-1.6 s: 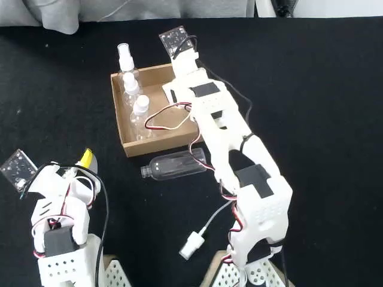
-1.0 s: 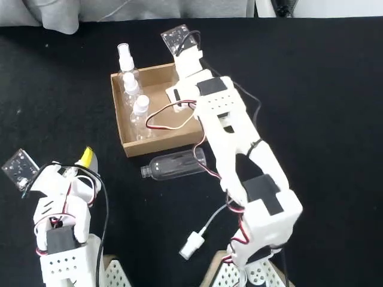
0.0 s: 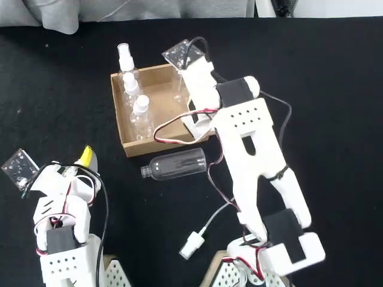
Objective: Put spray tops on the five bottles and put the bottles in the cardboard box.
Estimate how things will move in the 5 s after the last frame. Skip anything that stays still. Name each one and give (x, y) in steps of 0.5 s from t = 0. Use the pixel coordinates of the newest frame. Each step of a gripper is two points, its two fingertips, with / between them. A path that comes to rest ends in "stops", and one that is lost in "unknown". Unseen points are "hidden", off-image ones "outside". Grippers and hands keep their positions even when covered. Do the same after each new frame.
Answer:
white spray top with tube: (204, 231) (204, 231) (204, 231) (205, 229) (207, 227) (207, 226) (208, 226) (207, 226) (196, 219) hidden hidden
left gripper: (87, 146)/(91, 149) (87, 146)/(91, 149) (87, 146)/(91, 149) (87, 146)/(91, 149) (87, 146)/(91, 149) (87, 146)/(91, 149) (87, 146)/(91, 149) (87, 146)/(91, 149) (86, 146)/(89, 150) (76, 148)/(81, 151) (66, 149)/(71, 152)
right gripper: (191, 109)/(205, 100) (190, 157)/(200, 146) (191, 199)/(195, 186) (195, 215)/(194, 202) (199, 232)/(193, 218) (201, 238)/(193, 226) (201, 238)/(193, 229) (196, 236)/(190, 226) (177, 227)/(173, 216) (151, 215)/(151, 204) (132, 200)/(135, 190)

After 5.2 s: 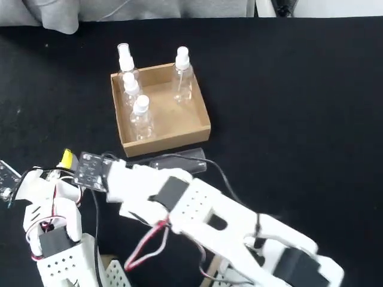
white spray top with tube: hidden (133, 184) (134, 178) (137, 177) (138, 178) (139, 180) stops
right gripper: (124, 194)/(128, 184) (117, 186)/(122, 177) (118, 181)/(122, 171) (120, 181)/(126, 170) (122, 182)/(127, 168) (128, 184)/(133, 166) (140, 183)/(145, 163) (153, 181)/(157, 158) (162, 179)/(165, 155) (163, 181)/(165, 155) (167, 181)/(168, 155)

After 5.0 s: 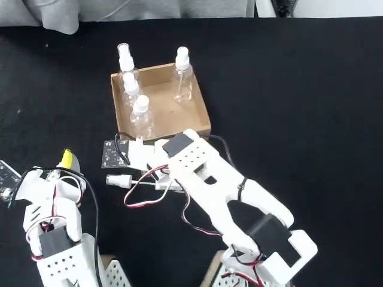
clear plastic bottle: (175, 165) (176, 167) (177, 171) (180, 174) (183, 176) (186, 178) (186, 178) (187, 179) (184, 177) stops
left gripper: (66, 149)/(71, 152) (66, 149)/(71, 152) (66, 149)/(71, 152) (66, 149)/(71, 152) (66, 149)/(71, 152) (66, 149)/(71, 152) (66, 149)/(71, 152) (66, 149)/(71, 152) (66, 149)/(71, 152) (69, 147)/(74, 150) (76, 144)/(80, 147)
right gripper: (167, 181)/(168, 155) (167, 181)/(168, 156) (167, 184)/(171, 159) (169, 187)/(174, 162) (171, 189)/(176, 165) (173, 191)/(177, 167) (173, 191)/(178, 167) (173, 192)/(179, 168) (171, 190)/(177, 166) stops

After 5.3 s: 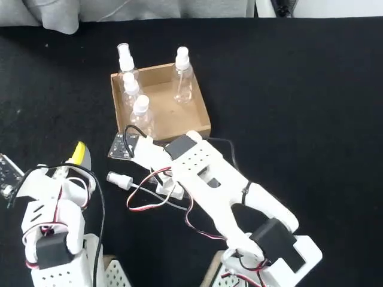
white spray top with tube: (139, 188) (139, 188) (139, 188) (139, 188) (139, 188) (140, 185) (138, 188) (136, 190) (133, 188) (130, 186) (121, 178)
clear plastic bottle: (184, 177) (186, 176) (188, 175) (190, 172) (191, 169) stops
left gripper: (80, 142)/(84, 146) (93, 149)/(93, 164) (105, 156)/(100, 179) (110, 160)/(103, 182) (116, 164)/(107, 185) (119, 161)/(109, 182) (120, 160)/(109, 182) (115, 168)/(108, 181) (110, 163)/(105, 177) (105, 154)/(101, 173) (91, 148)/(91, 163)
right gripper: (170, 189)/(177, 165) (172, 187)/(180, 164) (174, 185)/(183, 162) (176, 180)/(186, 158) (177, 175)/(190, 154) stops

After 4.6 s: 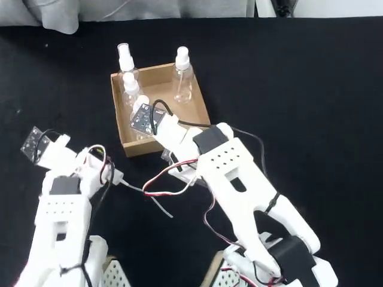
white spray top with tube: (130, 186) (118, 176) (106, 166) (98, 161) (93, 159) (90, 158) (89, 154) (84, 142) (81, 135) (77, 130) (78, 129)
clear plastic bottle: (191, 169) (191, 169) (191, 168) (189, 166) (188, 162) (187, 160) (186, 161) stops
left gripper: (104, 152)/(100, 172) (87, 147)/(88, 161) (70, 142)/(74, 152) (59, 141)/(63, 149) (54, 142)/(57, 149) (50, 142)/(54, 149) (48, 139)/(52, 146) (38, 130)/(44, 135) (30, 124)/(36, 129) (22, 120)/(29, 123) (22, 120)/(29, 123)
right gripper: (177, 175)/(190, 154) (177, 175)/(190, 154) (176, 174)/(189, 153) (174, 170)/(188, 150) (172, 166)/(187, 146) (169, 161)/(187, 143) (168, 160)/(186, 142) stops

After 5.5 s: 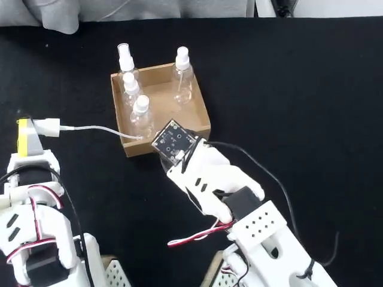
white spray top with tube: (78, 129) (82, 131) (85, 133) (89, 134) (103, 138) (116, 142) (129, 145) (141, 150) (150, 153) (153, 154) (156, 155)
left gripper: (23, 120)/(29, 123) (30, 121)/(36, 125) (36, 122)/(41, 126) (41, 122)/(47, 125) (58, 121)/(64, 125) (74, 122)/(80, 126) (90, 122)/(95, 127) (105, 124)/(110, 129) (115, 126)/(118, 132) (118, 126)/(121, 132) (122, 127)/(125, 134)
right gripper: (163, 163)/(184, 141) (162, 163)/(182, 139) (160, 164)/(178, 139) (157, 165)/(173, 140) stops

